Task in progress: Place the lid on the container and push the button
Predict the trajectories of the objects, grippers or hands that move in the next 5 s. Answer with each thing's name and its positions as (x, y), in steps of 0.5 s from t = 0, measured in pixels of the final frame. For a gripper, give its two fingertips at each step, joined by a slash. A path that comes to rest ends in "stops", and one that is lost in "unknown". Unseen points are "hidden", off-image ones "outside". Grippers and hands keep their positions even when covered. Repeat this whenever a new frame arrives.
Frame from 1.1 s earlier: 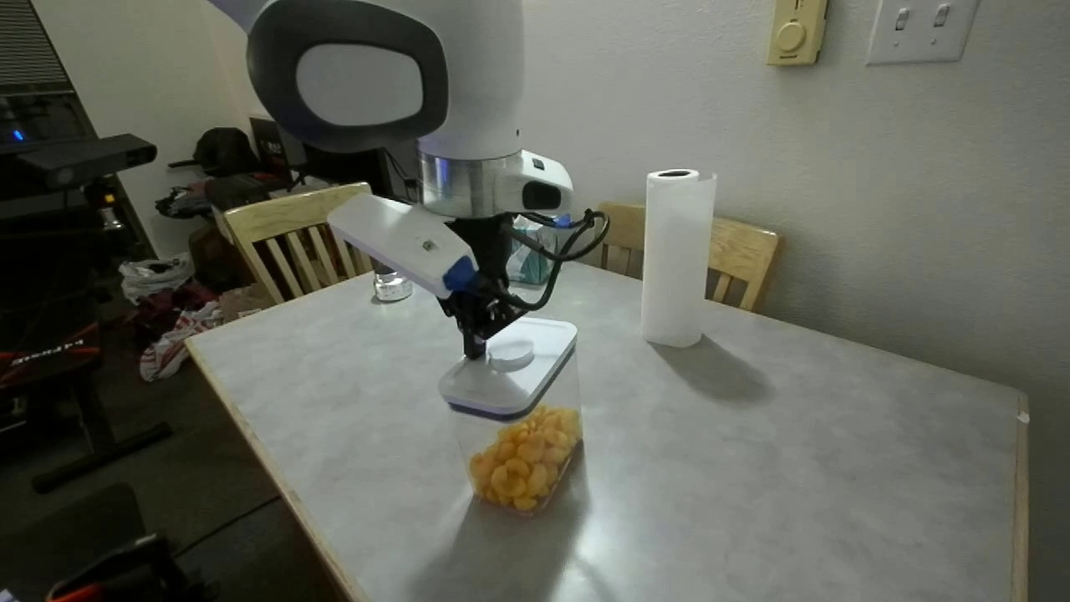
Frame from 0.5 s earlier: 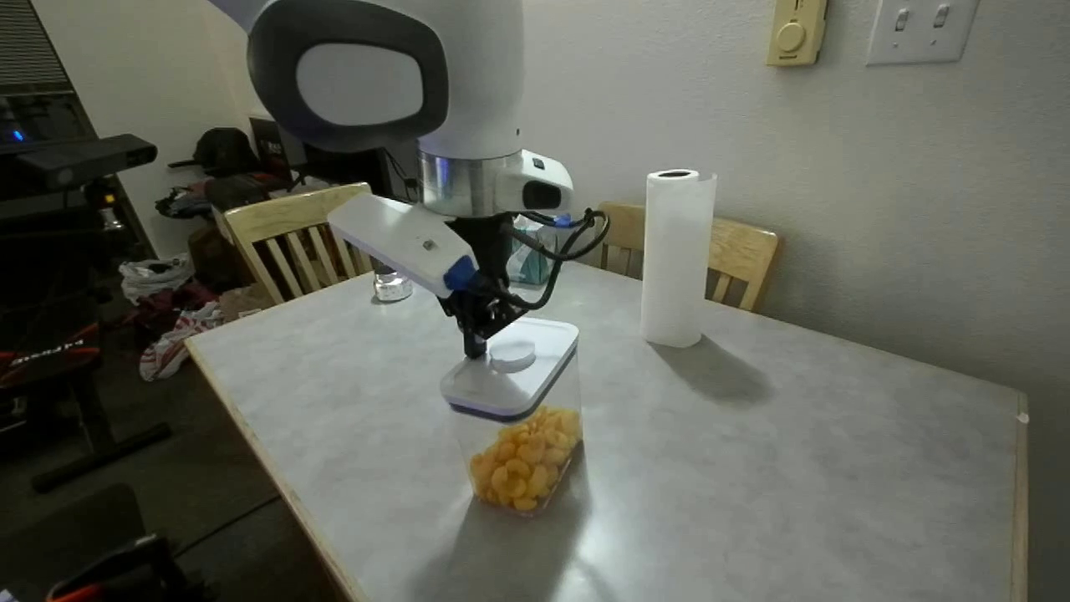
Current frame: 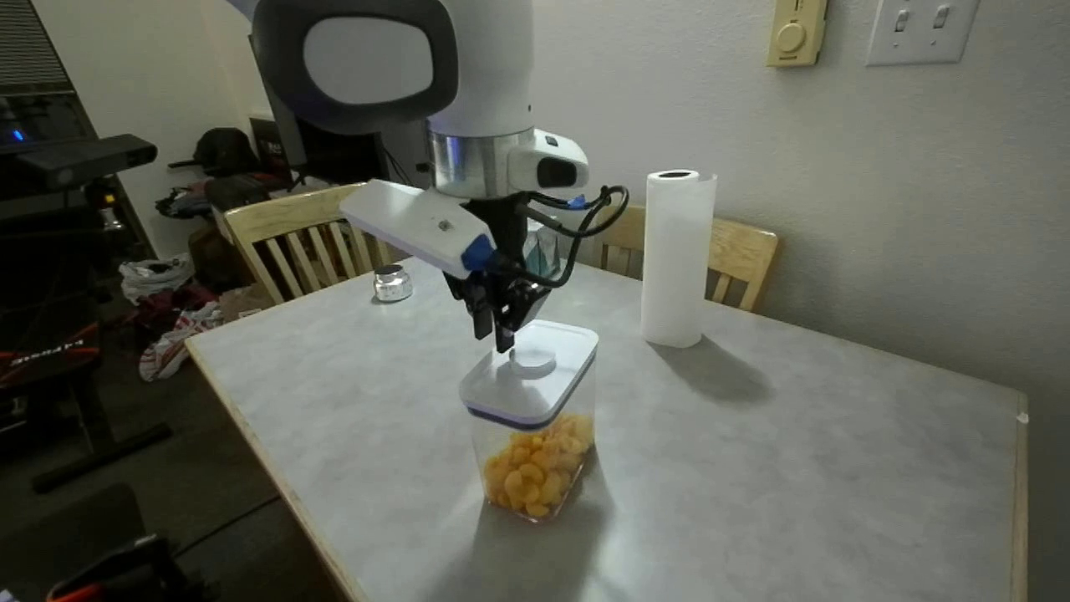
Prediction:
clear container with yellow snacks: (533, 431) (533, 431) (533, 431) (533, 431) (533, 431) (533, 431) (532, 430) (524, 422) (521, 411) (530, 418) (530, 418)
gripper: (505, 348)/(484, 337) (519, 348)/(484, 329) (569, 351)/(516, 332) (567, 299)/(550, 296) (549, 308)/(548, 307) (536, 331)/(536, 331) (528, 345)/(528, 345) (512, 357)/(511, 357) (508, 349)/(507, 349) (540, 297)/(527, 295) (548, 223)/(497, 222)

